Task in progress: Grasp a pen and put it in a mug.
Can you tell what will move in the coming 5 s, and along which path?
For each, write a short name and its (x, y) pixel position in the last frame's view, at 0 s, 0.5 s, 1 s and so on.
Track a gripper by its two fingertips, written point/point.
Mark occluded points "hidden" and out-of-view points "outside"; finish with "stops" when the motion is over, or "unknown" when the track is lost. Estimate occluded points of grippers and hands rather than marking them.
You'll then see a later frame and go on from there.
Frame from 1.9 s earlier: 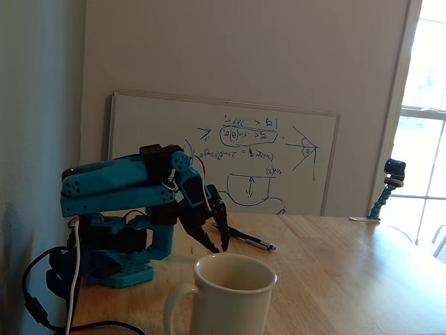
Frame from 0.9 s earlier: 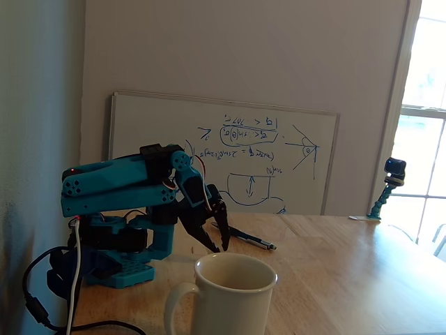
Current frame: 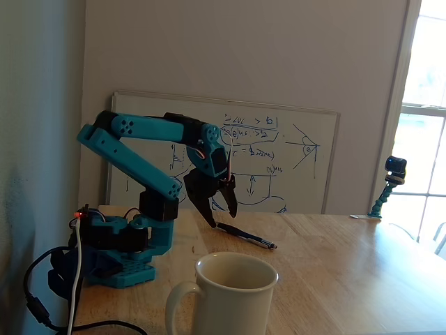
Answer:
blue and silver pen: (245, 235) (245, 235) (245, 235) (245, 235) (244, 235) (240, 237) (235, 238) (245, 217) (268, 204) (289, 197) (301, 176)
black robot gripper: (214, 227)/(233, 216) (225, 220)/(243, 211) (226, 227)/(243, 220) (225, 232)/(242, 226) (225, 235)/(241, 231) (225, 235)/(236, 233) (225, 235)/(232, 234) (234, 216)/(240, 214) (258, 206)/(262, 203) (281, 204)/(284, 200) (297, 184)/(298, 180)

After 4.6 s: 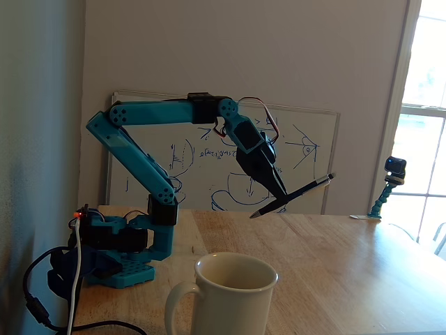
blue and silver pen: (293, 195) (304, 171) (300, 157) (283, 154) (251, 156) (242, 211) (242, 281) (232, 283) stops
black robot gripper: (285, 202)/(287, 198) (299, 180)/(301, 176) (297, 166)/(300, 163) (279, 164)/(285, 162) (246, 168)/(254, 166) (235, 225)/(243, 222) (230, 229)/(249, 228) (254, 214)/(284, 197) (294, 199)/(303, 179) (289, 200)/(293, 189) (254, 226)/(262, 215)

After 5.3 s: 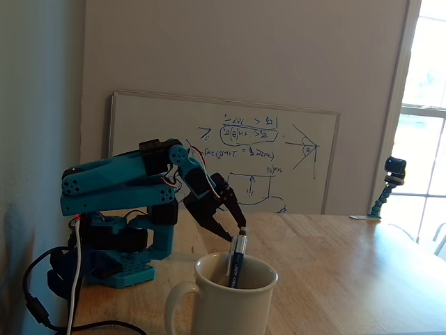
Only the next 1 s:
black robot gripper: (233, 241)/(244, 230) (222, 251)/(232, 248) (214, 255)/(228, 251)

